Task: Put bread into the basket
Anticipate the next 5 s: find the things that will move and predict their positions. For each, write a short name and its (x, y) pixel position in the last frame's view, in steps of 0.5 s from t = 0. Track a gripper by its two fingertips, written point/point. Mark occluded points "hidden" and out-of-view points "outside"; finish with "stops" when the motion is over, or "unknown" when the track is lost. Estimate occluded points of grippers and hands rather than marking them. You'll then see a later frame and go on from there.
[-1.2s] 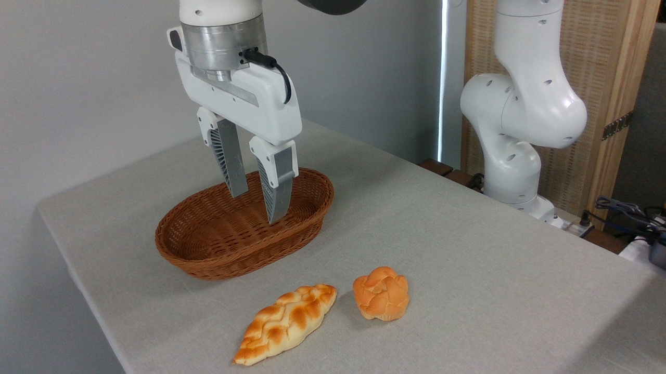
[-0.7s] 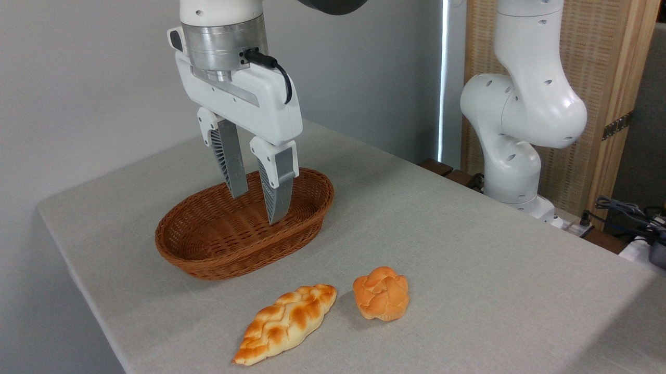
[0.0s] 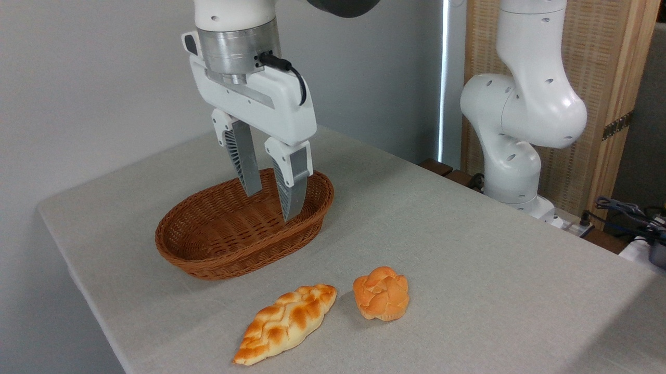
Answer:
long braided bread loaf: (286, 323) (286, 323) (285, 322) (284, 322) (283, 321) (283, 319) (282, 319) (281, 319) (280, 319) (279, 319) (256, 276)
robot gripper: (254, 193)/(291, 219) (257, 214)/(295, 239) (262, 244)/(300, 270) (266, 275)/(305, 302) (271, 305)/(310, 333) (273, 306)/(310, 337) (275, 308)/(307, 336) (277, 310)/(303, 332) (279, 312)/(301, 329) (279, 312)/(299, 328) (254, 264)/(274, 281)

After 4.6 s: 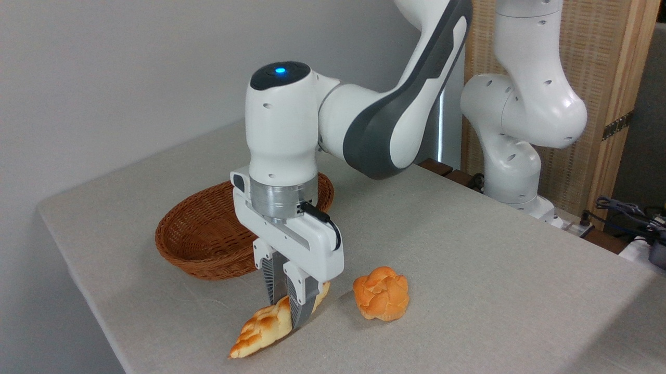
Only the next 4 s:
long braided bread loaf: (279, 319) (251, 265) (225, 214) (224, 205) (236, 221) (239, 233) (245, 240) stops
robot gripper: (279, 311)/(299, 327) (248, 252)/(268, 269) (222, 202)/(240, 217) (223, 195)/(236, 209) (222, 202)/(237, 218) (221, 201)/(238, 219) (232, 193)/(256, 217) (239, 196)/(274, 219) (241, 193)/(276, 216)

